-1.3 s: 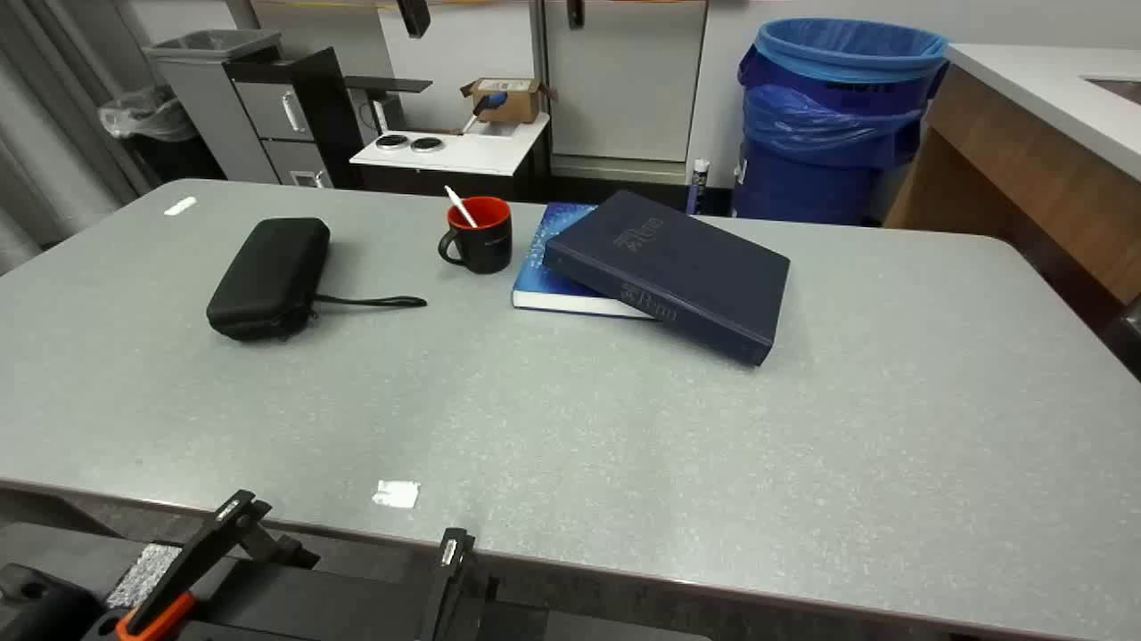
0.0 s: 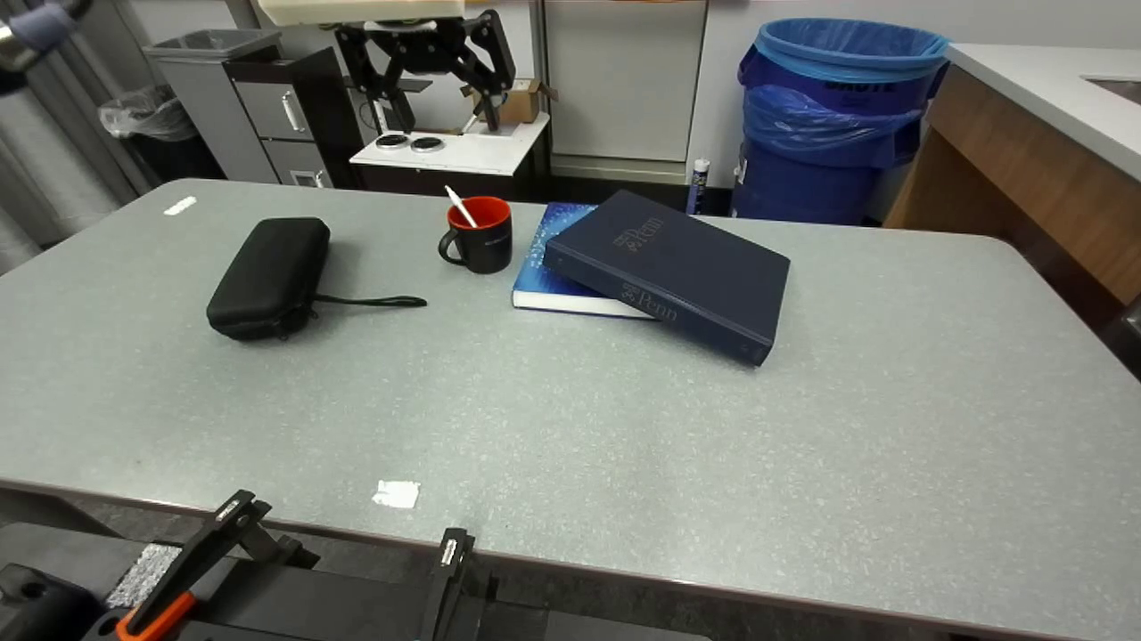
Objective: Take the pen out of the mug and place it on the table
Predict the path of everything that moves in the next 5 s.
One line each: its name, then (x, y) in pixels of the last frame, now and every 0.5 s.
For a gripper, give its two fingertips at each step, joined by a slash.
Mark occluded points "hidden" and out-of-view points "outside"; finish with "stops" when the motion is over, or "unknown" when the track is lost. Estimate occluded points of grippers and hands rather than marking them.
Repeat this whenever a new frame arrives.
white pen: (471, 221) (471, 221) (471, 221) (471, 221) (471, 221) (472, 221) (456, 204) (426, 171) (419, 187) (424, 228) (428, 269)
robot gripper: (401, 130)/(494, 126) (407, 153)/(491, 146) (413, 175)/(489, 166) (419, 193)/(486, 183) (427, 198)/(477, 191) (440, 195)/(462, 192) (431, 172)/(439, 170) (401, 134)/(411, 132) (389, 147)/(404, 144) (386, 185)/(407, 182) (384, 223)/(411, 220)

